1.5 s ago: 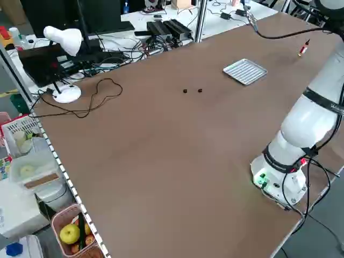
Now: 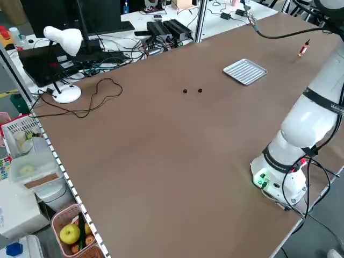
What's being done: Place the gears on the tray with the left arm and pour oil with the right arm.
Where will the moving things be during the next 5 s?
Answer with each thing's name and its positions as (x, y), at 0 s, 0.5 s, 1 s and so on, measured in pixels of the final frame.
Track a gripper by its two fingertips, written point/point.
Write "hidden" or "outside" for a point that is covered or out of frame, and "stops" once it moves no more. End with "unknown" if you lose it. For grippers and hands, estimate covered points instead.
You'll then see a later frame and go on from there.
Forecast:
small black gear: (200, 90) (200, 90) (200, 90) (200, 90) (200, 90) (200, 90) (200, 90) (200, 90) (200, 90) (200, 90) (206, 86)
left gripper: outside outside (193, 37)/(208, 32) (195, 53)/(209, 48) (197, 69)/(209, 63) (199, 82)/(211, 76) (200, 89)/(211, 83) (199, 93)/(210, 87) (198, 94)/(208, 88) (197, 94)/(205, 89) (204, 88)/(210, 85)

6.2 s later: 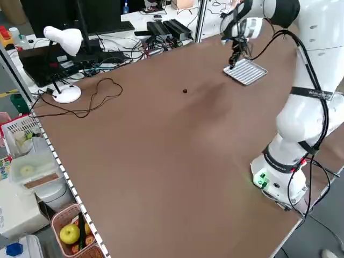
small black gear: (231, 67) (237, 70) (242, 73) stops
left gripper: (231, 68)/(233, 66) (236, 70)/(238, 68) (242, 72)/(244, 70) (235, 71)/(239, 66) (219, 69)/(227, 63) (201, 77)/(212, 71) (184, 85)/(197, 80) (180, 87)/(193, 82) (181, 90)/(193, 85) (183, 93)/(194, 88) (182, 93)/(191, 89)

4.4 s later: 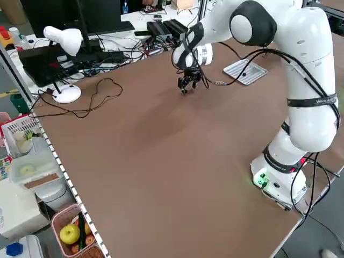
small black gear: (185, 91) (185, 91) (185, 91) (186, 90) (194, 87) (213, 82) (231, 78) (242, 76) stops
left gripper: (183, 93)/(195, 88) (183, 93)/(192, 89) (182, 93)/(189, 90) (183, 92)/(188, 89) (192, 88)/(196, 86) (211, 84)/(215, 81) (230, 79)/(233, 77) (240, 75)/(243, 71) (235, 69)/(241, 64) (227, 61)/(235, 56) (208, 47)/(220, 43)

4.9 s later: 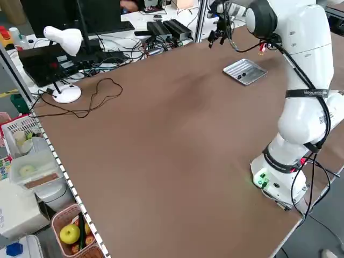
small oil bottle with red label: (262, 47) (262, 51) (261, 55) (261, 58) (262, 60) (262, 62) (261, 64) (260, 65) (260, 65) (261, 63) (266, 53)
left gripper: (210, 48)/(222, 44) (197, 46)/(211, 42) (185, 44)/(199, 40) (179, 37)/(192, 33) (184, 24)/(192, 20) (188, 13)/(193, 10) (190, 13)/(194, 9) (191, 13)/(194, 9) (190, 12)/(194, 8) stops
right gripper: (260, 46)/(264, 48) (260, 50)/(264, 52) (259, 53)/(264, 55) (259, 56)/(263, 59) (259, 57)/(262, 61) (259, 59)/(261, 64) (259, 61)/(260, 66) (259, 62)/(260, 67) (259, 63)/(260, 68) (260, 61)/(261, 66) (265, 50)/(267, 55)

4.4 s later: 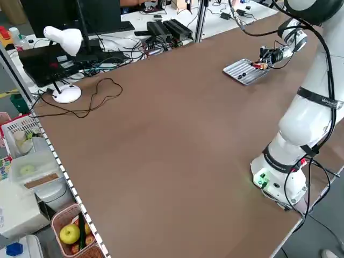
small oil bottle with red label: (260, 66) (265, 55) (271, 44) (277, 36) (285, 31) (290, 31) (294, 34) (295, 37) (297, 40) (297, 42) (297, 43)
right gripper: (259, 63)/(260, 68) (264, 52)/(265, 57) (269, 41)/(271, 46) (275, 33)/(278, 37) (283, 29)/(286, 32) (288, 29)/(292, 32) (292, 33)/(296, 36) (293, 36)/(298, 39) (294, 38)/(299, 41) (295, 41)/(299, 44) (294, 41)/(300, 44)

